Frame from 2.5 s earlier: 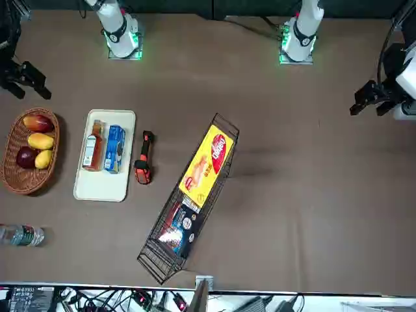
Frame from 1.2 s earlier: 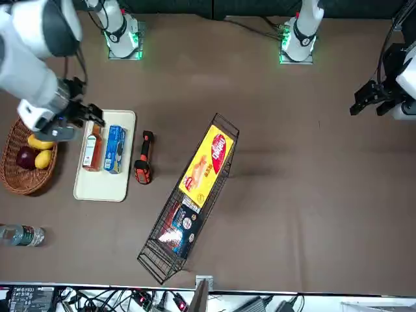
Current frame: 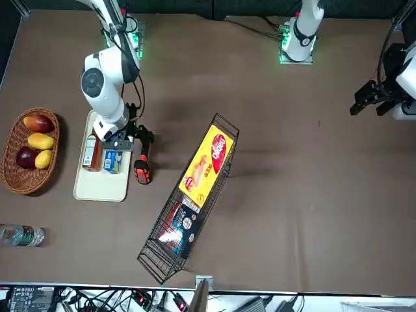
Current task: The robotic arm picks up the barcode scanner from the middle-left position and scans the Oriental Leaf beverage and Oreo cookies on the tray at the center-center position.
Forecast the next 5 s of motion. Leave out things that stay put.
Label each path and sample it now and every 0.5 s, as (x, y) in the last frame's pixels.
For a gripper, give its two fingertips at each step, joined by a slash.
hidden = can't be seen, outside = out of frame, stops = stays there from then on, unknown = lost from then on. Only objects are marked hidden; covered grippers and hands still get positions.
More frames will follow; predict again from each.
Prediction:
red and black barcode scanner: (144, 159) (144, 159) (144, 159) (144, 159) (144, 159) (143, 159) (138, 159) (119, 155) (107, 150) (103, 147) (101, 145)
left gripper: (135, 140)/(152, 141) (137, 147)/(152, 148) (138, 151)/(152, 153) (138, 153)/(152, 155) (139, 155)/(152, 157) (140, 155)/(149, 156) (135, 154)/(144, 155) (115, 150)/(125, 150) (101, 144)/(112, 144) (98, 142)/(109, 142) (96, 141)/(106, 140)

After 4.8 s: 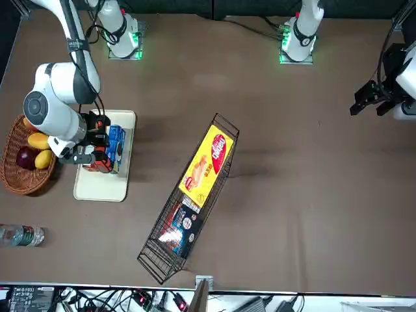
red and black barcode scanner: (101, 146) (99, 145) (99, 145) (101, 144) (119, 149) (135, 154) (139, 158) stops
left gripper: (96, 141)/(107, 140) (94, 140)/(105, 140) (94, 140)/(105, 140) (96, 140)/(107, 139) (115, 144)/(125, 144) (132, 149)/(142, 150) (136, 154)/(146, 155) (136, 155)/(146, 156) stops

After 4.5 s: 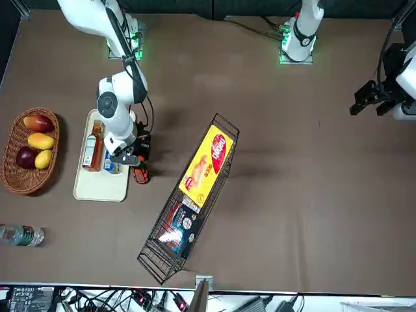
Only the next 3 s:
left gripper: (138, 155)/(148, 156) (137, 155)/(149, 157) (124, 151)/(138, 152) (111, 146)/(128, 147) (85, 141)/(105, 141) (56, 130)/(79, 129) (40, 118)/(66, 116)

